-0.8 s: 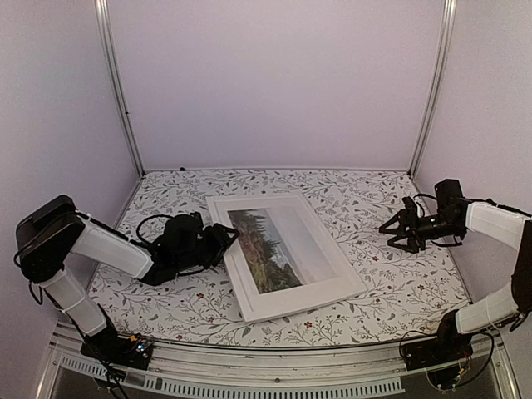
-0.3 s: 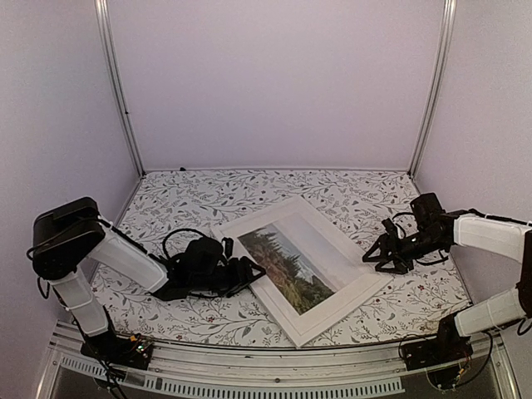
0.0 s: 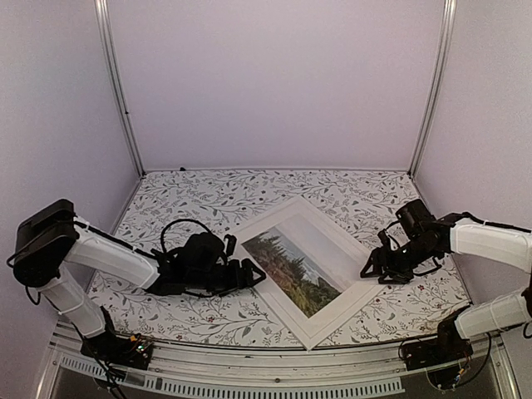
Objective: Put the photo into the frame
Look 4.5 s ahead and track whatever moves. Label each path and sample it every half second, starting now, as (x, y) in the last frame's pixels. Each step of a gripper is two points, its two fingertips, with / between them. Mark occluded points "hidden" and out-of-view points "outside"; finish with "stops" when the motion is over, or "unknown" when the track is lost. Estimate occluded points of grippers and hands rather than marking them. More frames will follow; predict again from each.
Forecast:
white frame with landscape photo: (303, 265) (303, 265) (288, 255) (279, 244) (277, 240) (278, 243) (281, 244) (285, 244) stops
robot's left gripper: (245, 283)/(265, 276) (225, 230)/(249, 228) (217, 224)/(237, 221) (203, 233)/(223, 230) (191, 222)/(212, 218) (200, 234)/(217, 231) (206, 269)/(223, 267) (179, 227)/(204, 225) (132, 192)/(165, 187) (124, 193)/(157, 189)
robot's right gripper: (362, 275)/(379, 281) (358, 286)/(384, 294) (342, 266)/(368, 274) (336, 230)/(359, 238) (335, 222)/(358, 229) (331, 234)/(353, 244) (333, 216)/(355, 223) (355, 203)/(383, 206) (385, 191)/(416, 192) (391, 191)/(421, 193)

